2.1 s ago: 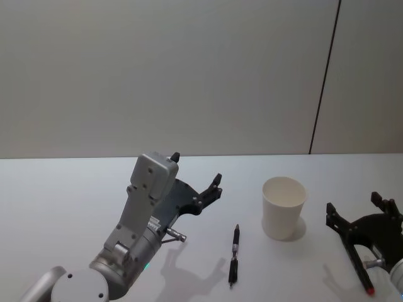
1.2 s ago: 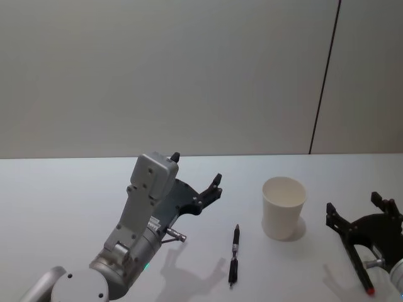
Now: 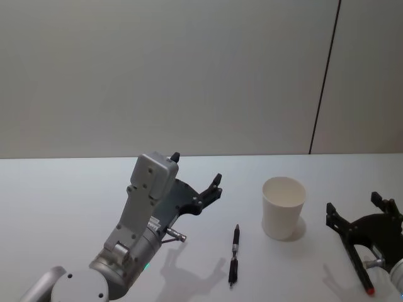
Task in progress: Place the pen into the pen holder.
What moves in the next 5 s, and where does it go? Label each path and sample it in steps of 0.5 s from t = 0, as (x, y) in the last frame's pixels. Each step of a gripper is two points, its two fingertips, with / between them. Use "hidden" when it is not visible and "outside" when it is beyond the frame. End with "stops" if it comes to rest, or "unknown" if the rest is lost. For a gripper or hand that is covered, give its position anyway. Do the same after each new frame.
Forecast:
black marker with red ends: (356, 260) (356, 260) (356, 260) (356, 260) (356, 260) (356, 260) (356, 260) (355, 260) (352, 260) (350, 253) (348, 232)
right gripper: (329, 204)/(374, 193) (330, 205)/(375, 194) (338, 210)/(384, 201) (344, 216)/(389, 209) (342, 226)/(386, 219) (338, 232)/(380, 228) (333, 237)/(373, 233) (334, 240)/(364, 237) (340, 242)/(353, 240) (340, 236)/(350, 233) (339, 214)/(349, 212)

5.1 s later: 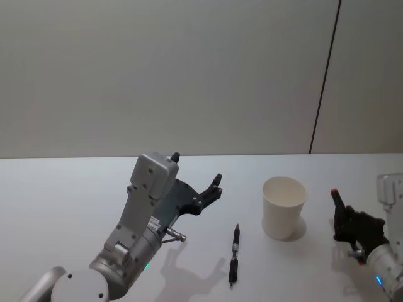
black marker with red ends: (348, 227) (344, 199) (341, 171) (322, 156) (304, 145) (288, 148) (280, 159) (277, 196) (277, 203) stops
right gripper: (339, 209)/(349, 207) (336, 182)/(347, 178) (333, 154)/(344, 150) (315, 141)/(326, 136) (296, 131)/(307, 126) (280, 134)/(291, 129) (270, 139)/(284, 132) (260, 141)/(289, 129) (260, 133)/(295, 120) (267, 119)/(304, 107) (286, 114)/(325, 106)

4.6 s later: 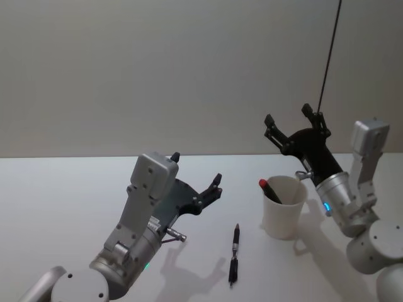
left gripper: (177, 154)/(219, 175) (177, 154)/(219, 175) (177, 154)/(219, 175) (177, 154)/(219, 175) (177, 154)/(219, 175) (177, 154)/(219, 175) (178, 157)/(220, 177) (184, 169)/(225, 187) (191, 189)/(230, 204) (203, 208)/(240, 223) (215, 224)/(249, 241)
right gripper: (268, 116)/(306, 104) (291, 113)/(330, 107) (324, 124)/(365, 121) (349, 140)/(391, 139) (359, 150)/(400, 150) (363, 155)/(402, 156) stops

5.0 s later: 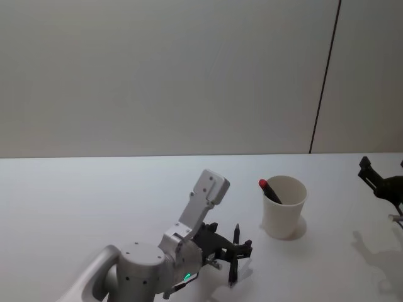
black and silver ballpoint pen: (234, 255) (234, 255) (231, 255) (224, 253) (219, 252) (220, 252) (213, 233) (203, 202) (197, 173) (206, 153) (212, 151)
left gripper: (215, 224)/(249, 241) (219, 235)/(245, 248) (223, 244)/(239, 252) (223, 248)/(229, 251) (218, 248)/(224, 250) (219, 248)/(224, 250) (212, 229)/(217, 231) (201, 197)/(207, 200) (197, 167)/(202, 170) (205, 149)/(210, 152) (211, 147)/(216, 151)

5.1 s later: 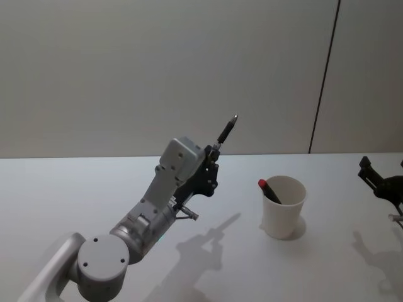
black and silver ballpoint pen: (213, 151) (225, 152) (242, 156) (259, 161) (272, 170) (278, 173) stops
left gripper: (212, 147)/(217, 151) (223, 148)/(229, 153) (239, 153)/(244, 159) (254, 159)/(259, 165) (266, 167)/(271, 176) (271, 171)/(275, 180) stops
right gripper: (365, 157)/(402, 159) (365, 157)/(402, 159) (365, 157)/(402, 159) (365, 157)/(402, 159) (363, 157)/(402, 158) (351, 159)/(392, 155) (334, 167)/(371, 156) (322, 181)/(351, 163) (315, 193)/(334, 170) (315, 192)/(323, 171) (316, 189)/(319, 170)

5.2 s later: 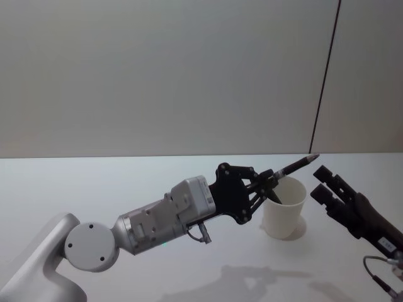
black and silver ballpoint pen: (280, 174) (280, 174) (280, 174) (280, 174) (280, 174) (280, 174) (280, 173) (280, 173) (281, 172) (285, 168) (290, 164)
left gripper: (272, 172)/(276, 181) (272, 172)/(276, 181) (272, 172)/(276, 181) (272, 172)/(276, 181) (272, 172)/(276, 181) (272, 172)/(276, 181) (272, 169)/(278, 183) (270, 163)/(283, 189) (267, 157)/(286, 196) (264, 153)/(288, 201) (264, 153)/(288, 201)
right gripper: (315, 188)/(318, 170) (313, 183)/(318, 165) (311, 177)/(317, 160) (303, 169)/(310, 155) (289, 161)/(296, 150) (284, 157)/(289, 151) (285, 156)/(289, 152) (286, 155)/(290, 151) (287, 154)/(291, 150) (292, 150)/(295, 147) (297, 147)/(301, 143)

